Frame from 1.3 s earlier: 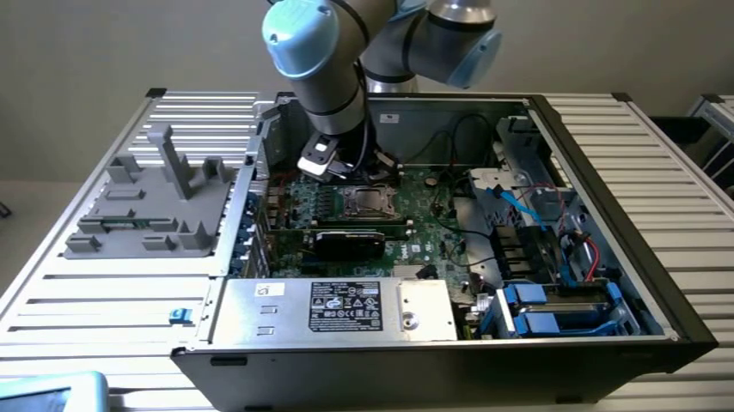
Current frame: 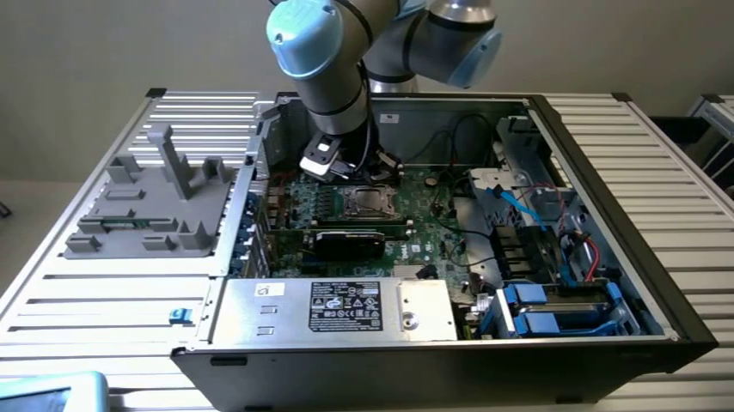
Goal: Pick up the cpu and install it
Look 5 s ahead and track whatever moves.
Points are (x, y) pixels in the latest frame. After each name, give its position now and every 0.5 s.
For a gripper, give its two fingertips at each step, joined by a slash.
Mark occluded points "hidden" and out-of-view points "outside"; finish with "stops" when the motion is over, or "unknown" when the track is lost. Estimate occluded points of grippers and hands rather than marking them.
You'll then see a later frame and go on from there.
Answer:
gripper: (373, 182)/(373, 182) (369, 181)/(370, 181) (357, 180)/(358, 180) (349, 180)/(350, 180) (349, 180)/(350, 180) (350, 180)/(350, 180) (352, 180)/(352, 181) (354, 181)/(354, 181) stops

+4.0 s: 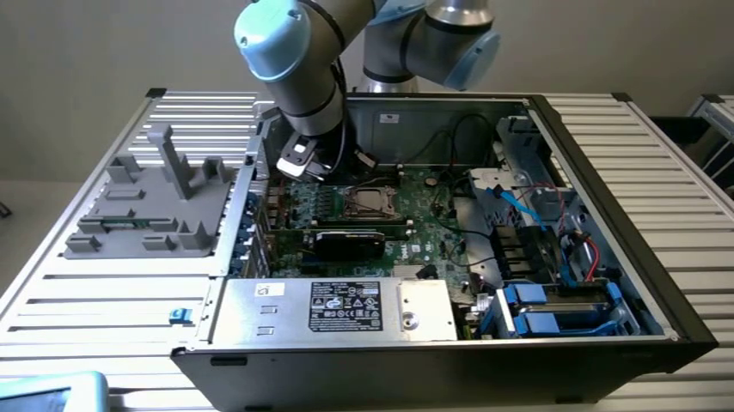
gripper: (356, 181)/(356, 181) (357, 181)/(358, 181) (358, 181)/(359, 181) (361, 181)/(361, 182) (362, 182)/(362, 182) (363, 182)/(364, 182) (365, 182)/(366, 182) (368, 182)/(369, 182) stops

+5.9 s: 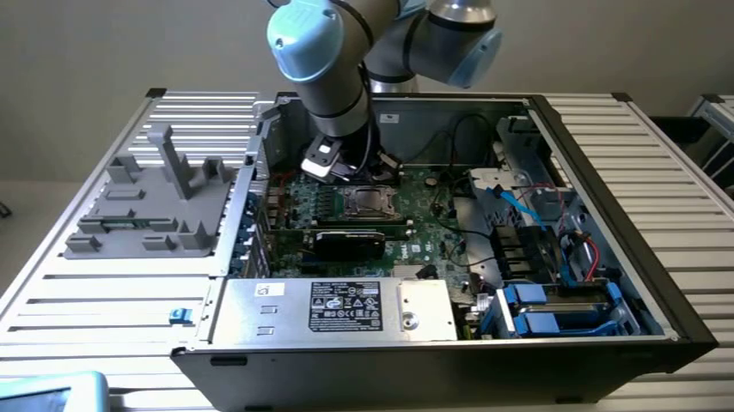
gripper: (375, 182)/(375, 182) (375, 182)/(376, 182) (376, 182)/(376, 182) (378, 182)/(379, 182) (378, 182)/(379, 182) (378, 181)/(379, 182) (370, 180)/(370, 181) (357, 180)/(358, 180) (351, 180)/(352, 180) stops

